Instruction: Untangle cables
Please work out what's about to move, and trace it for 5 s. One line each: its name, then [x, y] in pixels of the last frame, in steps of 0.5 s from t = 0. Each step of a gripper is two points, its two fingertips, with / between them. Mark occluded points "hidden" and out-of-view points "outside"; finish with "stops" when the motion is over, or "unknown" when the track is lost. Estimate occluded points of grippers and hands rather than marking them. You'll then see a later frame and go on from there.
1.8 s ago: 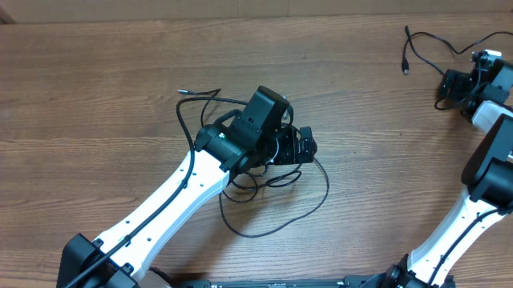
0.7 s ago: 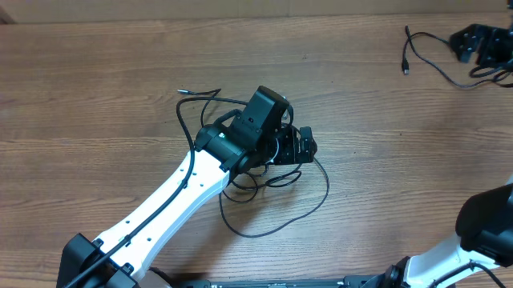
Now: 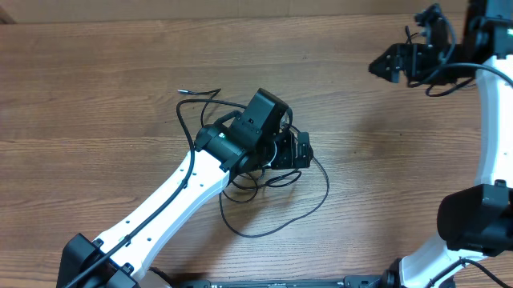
black cable with silver plugs: [239, 155] [239, 155] [239, 155] [239, 155] [239, 155] [239, 155] [239, 155] [239, 155] [239, 155] [242, 155] [244, 138]
robot's left gripper: [272, 158]/[311, 155] [219, 147]/[258, 142] [170, 137]/[207, 125] [163, 136]/[200, 122] stops
robot's right gripper: [368, 71]/[400, 72] [348, 88]/[382, 84] [321, 110]/[353, 101] [303, 152]/[329, 136] [288, 174]/[299, 143] [294, 189]/[298, 159] [292, 185]/[295, 160] [290, 184]/[293, 161] [292, 188]/[294, 167] [290, 178]/[290, 178] [282, 146]/[282, 146]

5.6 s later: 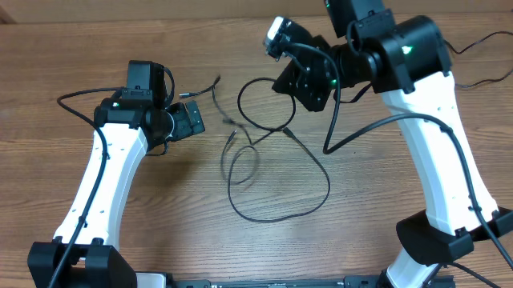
black cable with silver plugs: [247, 112] [250, 94] [265, 61] [345, 70] [386, 76] [406, 77] [409, 75] [403, 77] [408, 81] [422, 83] [425, 81]
robot's right gripper: [277, 87]/[277, 87] [283, 65]/[283, 65] [311, 13]/[311, 13] outside outside [502, 15]/[502, 15] [490, 26]/[490, 26] [463, 39]/[463, 39] [476, 51]/[476, 51] [501, 56]/[501, 56] [501, 52]/[501, 52]

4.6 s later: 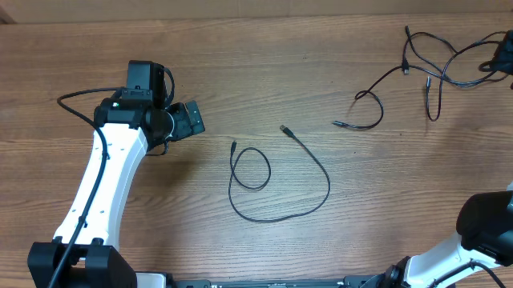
black cable with silver plugs: [425, 83] [425, 81] [423, 83] [436, 90] [442, 86] stops
robot's right gripper: [502, 56]/[502, 56] [500, 53]/[500, 53] [496, 62]/[496, 62] outside outside outside [511, 88]/outside [467, 98]/[498, 116] [473, 115]/[511, 132] [470, 121]/[507, 137] [461, 126]/[497, 141]

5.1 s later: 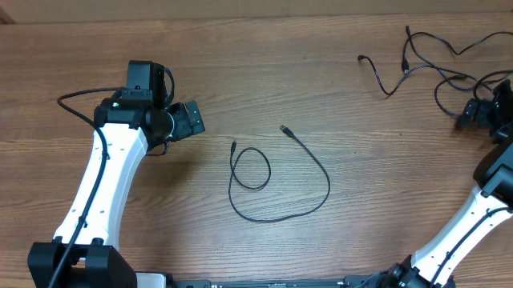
robot's right gripper: [462, 125]/[498, 140] [471, 113]/[508, 126] [480, 104]/outside [492, 108]/outside [481, 97]/outside [408, 80]/[445, 79] [334, 108]/[360, 88] [314, 136]/[338, 114] [323, 132]/[351, 105] [314, 182]/[337, 153] [281, 232]/[294, 197]

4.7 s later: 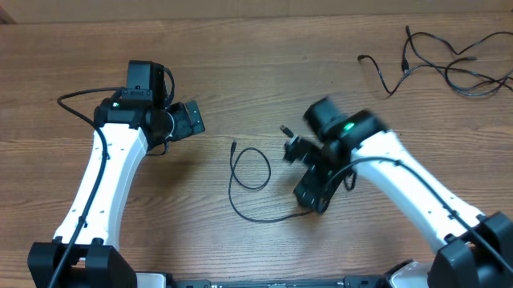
black USB cable: [273, 178] [273, 178] [273, 178] [273, 177] [273, 175] [272, 172] [269, 165] [275, 157] [311, 141] [368, 138] [406, 139]
robot's right gripper: [302, 207]/[321, 176] [271, 239]/[282, 201] [273, 236]/[284, 200] [272, 235]/[282, 199] [269, 226]/[277, 199] [272, 215]/[272, 215] [261, 185]/[261, 185] [289, 153]/[289, 153] [352, 121]/[352, 121] [422, 131]/[422, 131] [472, 149]/[472, 149]

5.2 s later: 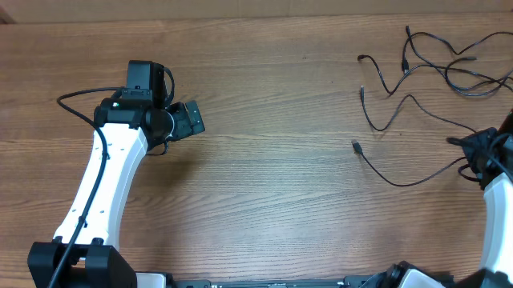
black USB cable: [417, 140] [436, 138] [458, 135] [469, 139] [471, 141] stops
robot's right gripper: [479, 151]/[479, 151] outside outside outside outside outside outside [432, 92]/[464, 106] [371, 103]/[406, 109] [371, 109]/[405, 115] [371, 109]/[405, 115]

